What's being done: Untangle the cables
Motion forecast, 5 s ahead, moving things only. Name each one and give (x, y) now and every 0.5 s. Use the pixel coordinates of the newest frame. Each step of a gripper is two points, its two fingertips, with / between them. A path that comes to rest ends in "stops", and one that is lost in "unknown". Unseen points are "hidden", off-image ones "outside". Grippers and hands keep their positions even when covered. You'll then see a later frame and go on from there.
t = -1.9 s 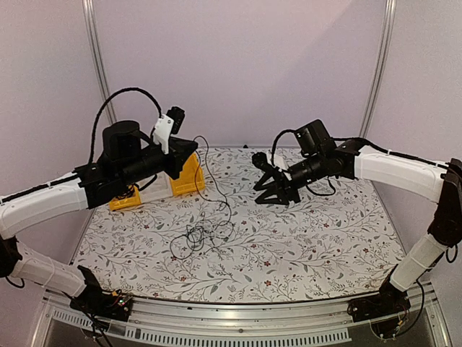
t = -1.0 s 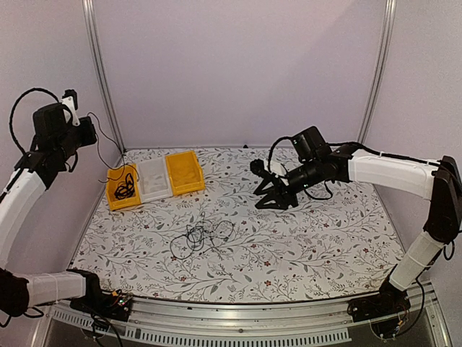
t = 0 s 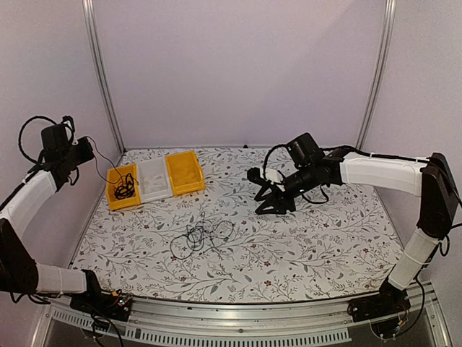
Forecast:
thin black cable: (109, 168) (103, 178) (107, 177) (117, 174) (117, 175) (116, 177) (118, 178) (129, 178) (134, 185) (132, 185) (128, 185)
robot's left gripper: (87, 146)/(87, 146) (75, 152)/(76, 152) (92, 152)/(92, 152) (107, 147)/(107, 147) (91, 157)/(91, 156) (87, 163)/(87, 163) (81, 164)/(81, 164) (112, 161)/(112, 161) (122, 177)/(123, 177) (111, 173)/(121, 171) (126, 157)/(138, 154)
robot's right gripper: (257, 212)/(257, 200) (257, 213)/(257, 201) (258, 213)/(257, 201) (258, 214)/(258, 202) (258, 217)/(257, 205) (258, 217)/(257, 205) (258, 220)/(257, 208) (258, 221)/(257, 209) (258, 223)/(258, 211) (258, 225)/(257, 213) (257, 230)/(256, 218)

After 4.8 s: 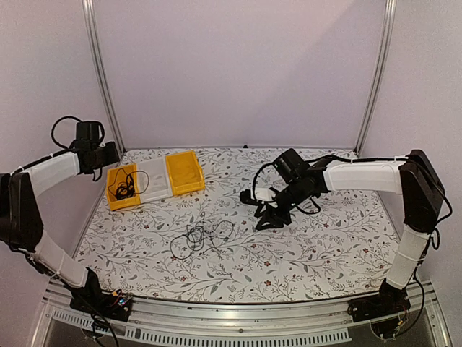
thin black cable: (128, 184) (127, 186) (127, 187) (126, 186) (122, 187) (119, 185) (120, 185) (119, 187) (116, 190) stops
robot's left gripper: (106, 157)/(119, 153) (145, 177)/(157, 174) (146, 179)/(154, 178) (147, 176)/(147, 176) (126, 175)/(126, 175) (133, 168)/(133, 168) (129, 154)/(129, 154) (129, 165)/(129, 165) (121, 173)/(121, 173) (123, 180)/(123, 180) (122, 185)/(123, 184)
robot's right gripper: (257, 229)/(256, 217) (257, 231)/(257, 219) (258, 233)/(257, 221) (259, 234)/(258, 222) (259, 234)/(258, 222) (259, 234)/(258, 222) (259, 239)/(258, 227) stops

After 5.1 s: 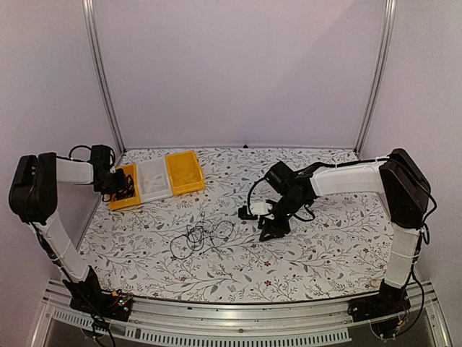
dark green tangled cable: (200, 238) (200, 238) (200, 238) (200, 238) (200, 238) (201, 237) (203, 234) (210, 234) (218, 236) (245, 254) (248, 254)
white cable: (209, 228) (209, 228) (209, 228) (209, 228) (209, 228) (209, 225) (211, 218) (223, 175) (239, 110) (267, 83) (263, 157)
short white cable: (202, 236) (202, 236) (202, 236) (202, 236) (202, 236) (203, 235) (204, 232) (205, 225) (206, 215) (219, 231) (219, 231)
white cable: (208, 239) (208, 239) (208, 239) (208, 239) (208, 239) (208, 238) (210, 235) (214, 235) (221, 236) (257, 251) (260, 250)
robot's left gripper: (119, 186)/(124, 184) (107, 165)/(121, 161) (129, 136)/(138, 138) (157, 146)/(162, 148) (162, 155)/(167, 158) (168, 159)/(182, 167) (200, 200)/(214, 206) (215, 209)/(224, 211) (216, 217)/(225, 219) (216, 211)/(225, 214) (207, 178)/(223, 184)
robot's right gripper: (261, 240)/(260, 228) (258, 235)/(258, 223) (238, 186)/(242, 173) (230, 211)/(234, 202) (223, 212)/(225, 207) (224, 212)/(224, 212) (220, 190)/(220, 190) (220, 181)/(220, 181) (250, 77)/(250, 77) (293, 40)/(293, 40) (271, 139)/(271, 139)

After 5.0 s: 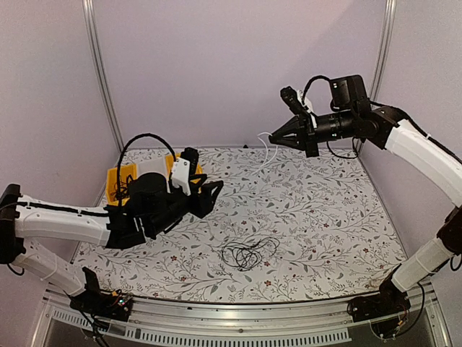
white cable: (263, 157) (254, 179) (247, 197) (238, 181) (159, 118) (141, 125) (152, 165) (153, 179) (153, 179) (153, 179) hidden
robot's left gripper: (207, 178)/(223, 184) (216, 169)/(233, 183) (240, 170)/(249, 178) (231, 158)/(231, 158) (148, 97)/(149, 97) (128, 108)/(129, 108) (144, 145)/(145, 145) (146, 174)/(146, 173) (131, 154)/(143, 153) (187, 164)/(198, 166) (203, 216)/(211, 215)
robot's right gripper: (271, 139)/(271, 139) (263, 159)/(263, 159) (255, 178)/(255, 178) (259, 185)/(256, 172) (267, 193)/(266, 179) (267, 196)/(267, 182) (268, 202)/(268, 188) (267, 209)/(267, 195) (264, 214)/(264, 199) (263, 218)/(263, 205) (254, 230)/(254, 216)

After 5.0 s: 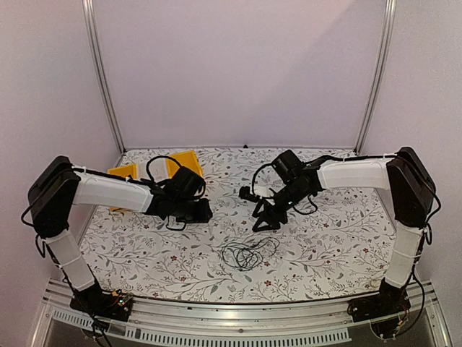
short white cable: (219, 231) (219, 231) (219, 231) (219, 231) (221, 225) (217, 195) (154, 145) (149, 170) (153, 180) stops
robot's left gripper: (203, 216)/(211, 215) (216, 224)/(220, 224) (205, 215)/(217, 215) (206, 228)/(212, 229) (213, 208)/(213, 208) (208, 172)/(208, 172) (139, 132)/(140, 132) (129, 149)/(129, 149) (142, 164)/(142, 164) (145, 176)/(152, 175) (157, 153)/(168, 153)
robot's right gripper: (254, 230)/(254, 216) (254, 230)/(254, 217) (254, 231)/(254, 217) (254, 231)/(254, 218) (252, 229)/(252, 214) (247, 224)/(249, 210) (248, 224)/(250, 209) (249, 224)/(251, 209) (250, 224)/(252, 209) (251, 225)/(252, 210) (265, 210)/(268, 194)

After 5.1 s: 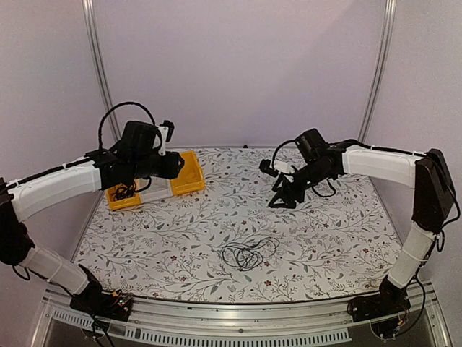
dark green tangled cable: (248, 254) (248, 254) (247, 254) (245, 253) (243, 252) (243, 252) (242, 253) (238, 250) (234, 248) (229, 259) (201, 283)
white cable: (260, 250) (260, 250) (259, 248) (258, 245) (257, 240) (263, 205) (291, 113) (275, 190) (264, 209) (262, 211) (260, 213)
robot's left gripper: (172, 162)/(183, 164) (239, 224)/(250, 235) (241, 235)/(253, 242) (243, 240)/(254, 246) (251, 220)/(263, 225) (264, 215)/(274, 217) (253, 225)/(263, 227) (234, 181)/(246, 185) (243, 190)/(252, 200) (216, 230)/(228, 246) (228, 221)/(241, 239)
robot's right gripper: (270, 207)/(273, 192) (280, 241)/(280, 228) (270, 244)/(271, 237) (268, 236)/(268, 236) (268, 221)/(268, 221) (269, 175)/(269, 175) (308, 100)/(308, 100) (286, 176)/(286, 176) (279, 201)/(279, 201) (278, 205)/(278, 205) (277, 207)/(277, 207)

